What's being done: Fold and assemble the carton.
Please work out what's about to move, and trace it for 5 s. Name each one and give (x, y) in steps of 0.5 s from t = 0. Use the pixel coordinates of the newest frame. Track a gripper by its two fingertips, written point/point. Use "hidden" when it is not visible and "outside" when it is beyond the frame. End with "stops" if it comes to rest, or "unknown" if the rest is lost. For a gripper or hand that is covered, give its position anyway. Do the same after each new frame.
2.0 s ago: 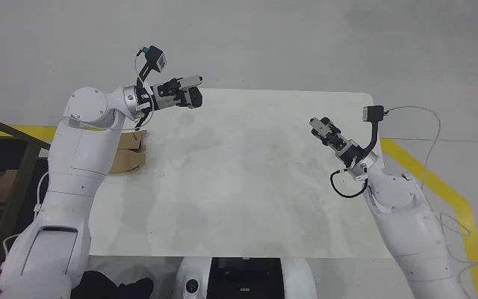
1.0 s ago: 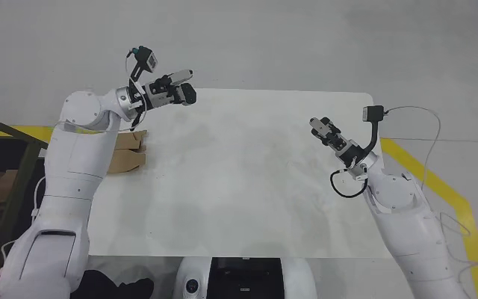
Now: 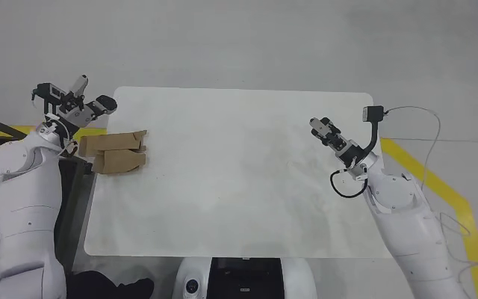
brown cardboard carton: (116, 152) (116, 152) (116, 152) (116, 152) (116, 152) (116, 152) (116, 152) (116, 152) (111, 145) (109, 122) (107, 99)
robot's left gripper: (113, 100)/(82, 76) (103, 106)/(68, 81) (103, 106)/(68, 81) (79, 102)/(42, 81) (38, 123)/(1, 104) (45, 150)/(28, 129) (77, 159)/(69, 138) (88, 159)/(84, 140) (83, 141)/(83, 141) (61, 117)/(61, 117) (77, 89)/(76, 89)

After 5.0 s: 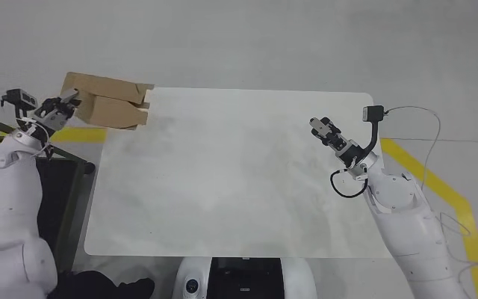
brown cardboard carton: (107, 99) (153, 96) (190, 96) (204, 98) (207, 99) (219, 109) (235, 123) (248, 135) (249, 142) stops
robot's left gripper: (77, 89)/(76, 89) (124, 79)/(124, 78) (161, 74)/(161, 73) (178, 75)/(178, 75) (178, 75)/(178, 75) (186, 77)/(186, 77) (213, 90)/(213, 90) (234, 104)/(234, 104) (238, 108)/(238, 108) (240, 112)/(240, 112) (240, 112)/(240, 112)
robot's right gripper: (312, 121)/(314, 120) (312, 121)/(314, 120) (312, 121)/(314, 120) (312, 121)/(314, 120) (312, 121)/(314, 120) (298, 131)/(301, 132) (281, 153)/(281, 154) (279, 155)/(273, 159) (276, 153)/(271, 157) (273, 154)/(270, 156) (271, 156)/(271, 156)

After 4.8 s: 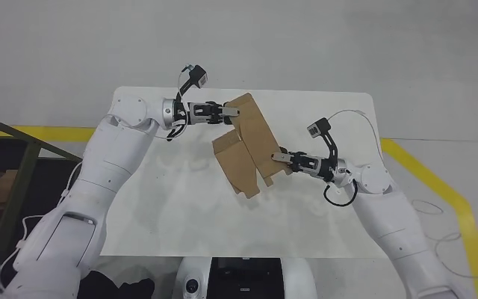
brown cardboard carton: (249, 146) (251, 143) (273, 123) (273, 123) (290, 109) (296, 112) (288, 118) (285, 121) (276, 121) (265, 121) (258, 138)
robot's left gripper: (240, 112)/(240, 112) (229, 100)/(228, 91) (216, 96)/(213, 82) (216, 96)/(213, 82) (221, 104)/(221, 91) (243, 116)/(247, 106) (257, 124)/(268, 122) (261, 126)/(271, 126) (268, 124)/(269, 124) (250, 116)/(251, 116) (239, 137)/(239, 137)
robot's right gripper: (272, 155)/(271, 156) (273, 153)/(273, 153) (292, 139)/(292, 139) (293, 139)/(292, 139) (303, 127)/(303, 127) (310, 131)/(309, 131) (296, 137)/(296, 137) (295, 138)/(295, 138) (294, 139)/(293, 140) (323, 131)/(303, 141) (303, 141)/(298, 148)

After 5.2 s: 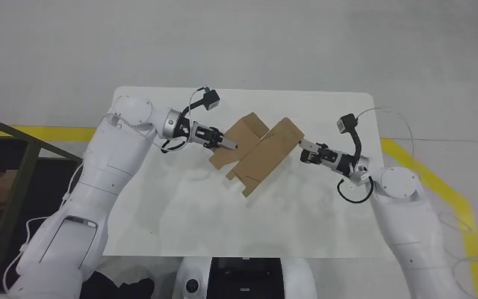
brown cardboard carton: (256, 149) (256, 154) (255, 161) (255, 167) (254, 174) (252, 173) (259, 158) (266, 155) (262, 154) (264, 150) (262, 150)
robot's left gripper: (238, 147)/(238, 147) (238, 151)/(238, 150) (240, 157)/(240, 157) (241, 165)/(241, 165) (239, 168)/(239, 168) (236, 165)/(236, 165) (221, 137)/(219, 133) (220, 136)/(218, 131) (226, 139)/(230, 137) stops
robot's right gripper: (301, 142)/(299, 150) (303, 143)/(299, 150) (301, 158)/(298, 154) (292, 163)/(289, 160) (280, 174)/(280, 172) (279, 178)/(279, 178) (287, 169)/(287, 169) (289, 171)/(289, 171) (283, 172)/(283, 172) (283, 165)/(283, 165) (281, 166)/(281, 166)

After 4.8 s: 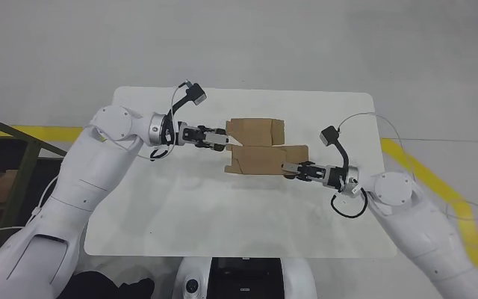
brown cardboard carton: (264, 149) (260, 152) (258, 151) (260, 149) (262, 146) (263, 144) (261, 145) (263, 145) (258, 151) (248, 159) (248, 162)
robot's left gripper: (227, 141)/(227, 140) (229, 137)/(231, 134) (229, 135)/(234, 131) (236, 133)/(239, 132) (233, 130)/(238, 129) (234, 127)/(238, 126) (237, 125)/(241, 124) (240, 125)/(240, 125) (240, 132)/(240, 132) (241, 144)/(241, 144) (245, 149)/(245, 149)
robot's right gripper: (281, 165)/(281, 165) (278, 169)/(278, 169) (277, 168)/(277, 168) (278, 167)/(278, 167) (280, 164)/(280, 164) (279, 164)/(279, 164) (278, 165)/(278, 165) (276, 166)/(276, 166) (295, 152)/(298, 153) (297, 174)/(287, 160) (286, 179)/(272, 162)

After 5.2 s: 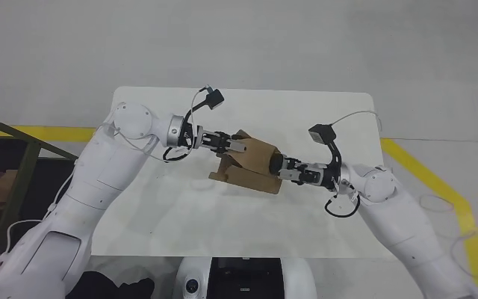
brown cardboard carton: (249, 164) (247, 158) (249, 159) (255, 159) (260, 158) (263, 157) (264, 155) (263, 156) (262, 158) (263, 160) (260, 167)
robot's left gripper: (247, 149)/(247, 149) (247, 148)/(247, 148) (247, 148)/(247, 148) (244, 146)/(244, 147) (245, 146)/(245, 146) (247, 145)/(247, 145) (238, 145)/(244, 148) (242, 145)/(243, 151) (251, 148)/(258, 155) (248, 143)/(254, 151) (239, 142)/(242, 146)
robot's right gripper: (282, 175)/(269, 162) (284, 161)/(270, 155) (274, 161)/(263, 157) (272, 158)/(264, 156) (266, 152)/(262, 151) (263, 150)/(263, 150) (264, 144)/(264, 144) (261, 146)/(260, 146) (255, 153)/(255, 153) (259, 152)/(259, 152) (260, 158)/(260, 158)

